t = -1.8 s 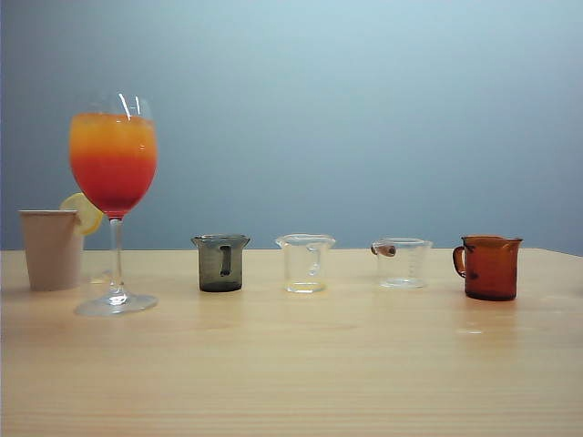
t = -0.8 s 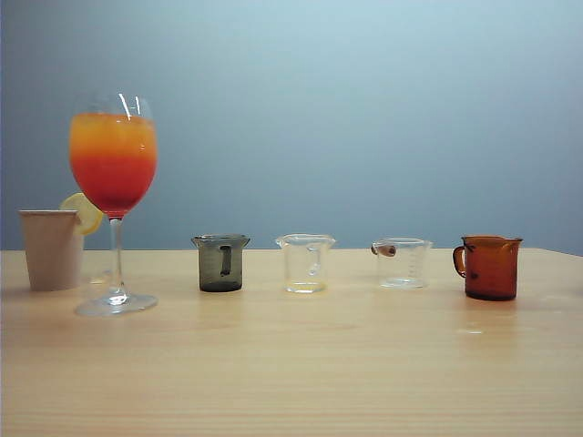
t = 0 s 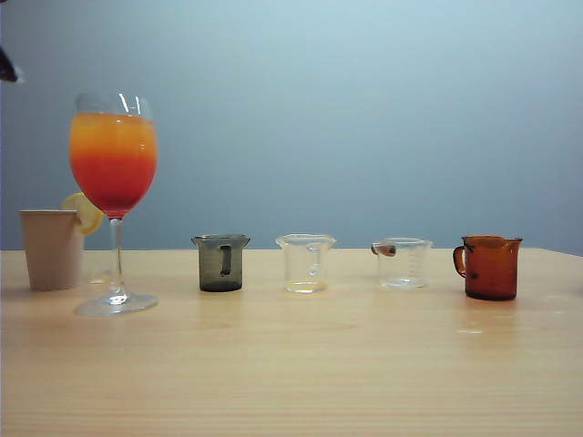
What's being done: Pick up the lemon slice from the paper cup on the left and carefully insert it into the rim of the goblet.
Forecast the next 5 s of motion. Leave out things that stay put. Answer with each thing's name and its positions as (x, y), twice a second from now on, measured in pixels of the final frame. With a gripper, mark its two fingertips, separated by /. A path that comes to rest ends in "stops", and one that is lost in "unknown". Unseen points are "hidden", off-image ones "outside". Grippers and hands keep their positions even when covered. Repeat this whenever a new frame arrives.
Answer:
yellow lemon slice: (81, 214) (81, 214) (81, 214) (81, 214) (81, 214) (81, 214) (80, 213) (79, 212) (78, 209) (79, 178) (82, 115)
robot's left gripper: (16, 74)/(19, 73) (40, 132)/(42, 132) (51, 174)/(66, 173) (60, 178)/(90, 178) (65, 191)/(94, 193) (64, 202)/(92, 205) (72, 202)/(92, 204) (79, 201)/(89, 203) (87, 199)/(89, 199) (88, 179)/(91, 179) (87, 85)/(89, 84)
robot's right gripper: outside outside outside outside outside outside outside outside (326, 1)/(326, 1) (325, 1)/(325, 1) outside

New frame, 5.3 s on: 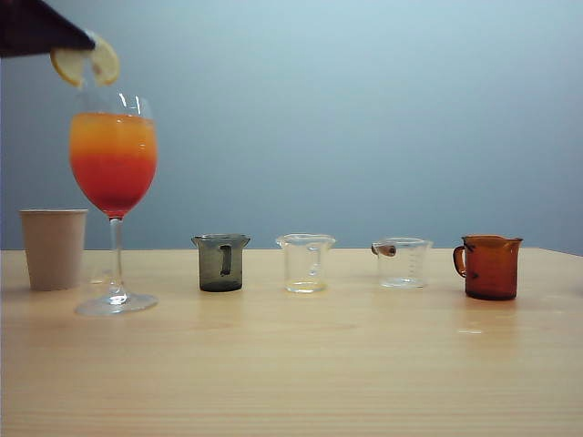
yellow lemon slice: (85, 60) (78, 53) (70, 66) (72, 72) (76, 85) (73, 92) (70, 98) (70, 98) (73, 100) stops
robot's left gripper: (91, 44)/(93, 42) (84, 27)/(85, 24) (82, 50)/(83, 48) (83, 55)/(84, 52) (89, 67)/(90, 65) (87, 75)/(88, 73) (84, 83)/(85, 81) (84, 85)/(85, 83) (83, 87)/(85, 85) (90, 85)/(95, 79) (89, 87)/(98, 75)

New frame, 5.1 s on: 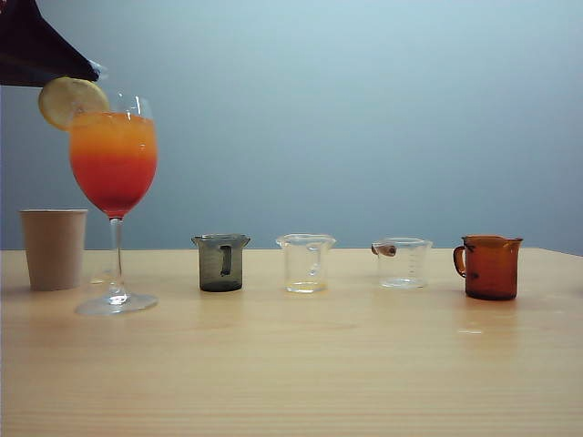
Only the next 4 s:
robot's left gripper: (90, 85)/(98, 74) (90, 79)/(100, 68) (80, 19)/(81, 17) outside outside outside outside outside outside
robot's right gripper: outside outside outside outside outside (540, 84)/(540, 84) (552, 248)/(552, 248) (559, 256)/(559, 257) outside

